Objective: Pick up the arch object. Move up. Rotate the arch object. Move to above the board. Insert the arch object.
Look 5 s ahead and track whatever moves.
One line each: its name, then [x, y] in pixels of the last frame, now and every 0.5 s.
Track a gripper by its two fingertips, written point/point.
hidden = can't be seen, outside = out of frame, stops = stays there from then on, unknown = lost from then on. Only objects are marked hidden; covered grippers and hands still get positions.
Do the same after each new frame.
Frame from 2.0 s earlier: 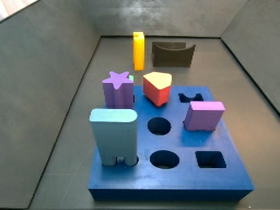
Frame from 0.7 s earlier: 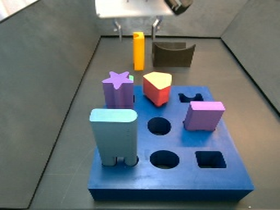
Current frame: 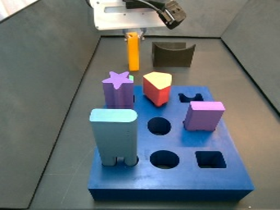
yellow arch block: [133, 51] [130, 51] [133, 48] [132, 37] [125, 23] [121, 13] [117, 2] stops
gripper: [142, 50]/[130, 51] [139, 50]/[127, 51] [142, 49]/[130, 50] [142, 35]/[129, 36] [134, 21]/[121, 22] [129, 1]/[115, 2] outside outside outside outside outside

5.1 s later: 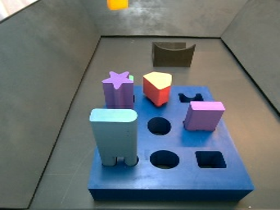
yellow arch block: [118, 1] [118, 3] [117, 5] [117, 9] [118, 22] [119, 32] [120, 42] [120, 46] stops
gripper: outside outside outside [118, 6]/[119, 2] [119, 23]/[120, 19] [120, 35]/[121, 30] [120, 46]/[121, 40] [121, 52]/[122, 39] [120, 37]/[121, 26] [120, 28]/[118, 18] [125, 28]/[113, 19]

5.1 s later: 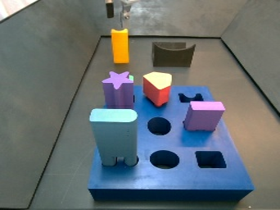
yellow arch block: [120, 46] [120, 46] [120, 46] [120, 46] [120, 46] [121, 46] [123, 41] [132, 27] [137, 14] [140, 3] hidden
gripper: [126, 27]/[112, 19] [130, 26]/[109, 20] [133, 24]/[106, 22] [133, 23]/[105, 24] [133, 34]/[106, 34] [133, 45]/[107, 44] [130, 43]/[119, 43] [139, 28]/[127, 28] [145, 11]/[132, 11] outside outside

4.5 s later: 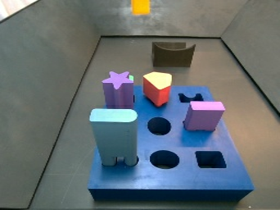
yellow arch block: [140, 3] hidden hidden hidden hidden hidden [159, 3] [171, 4] [176, 12] [181, 20] [192, 35]
gripper: outside outside outside outside outside outside outside outside outside [196, 18]/[173, 16] [204, 26]/[182, 25]

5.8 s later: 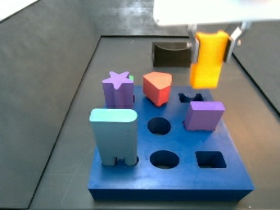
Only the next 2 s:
yellow arch block: [209, 61] [210, 65] [207, 69] [203, 72] [199, 76]
gripper: [221, 62]/[201, 63] [223, 67]/[203, 67] [215, 75]/[195, 74] [210, 81]/[190, 80] [209, 82]/[190, 80]

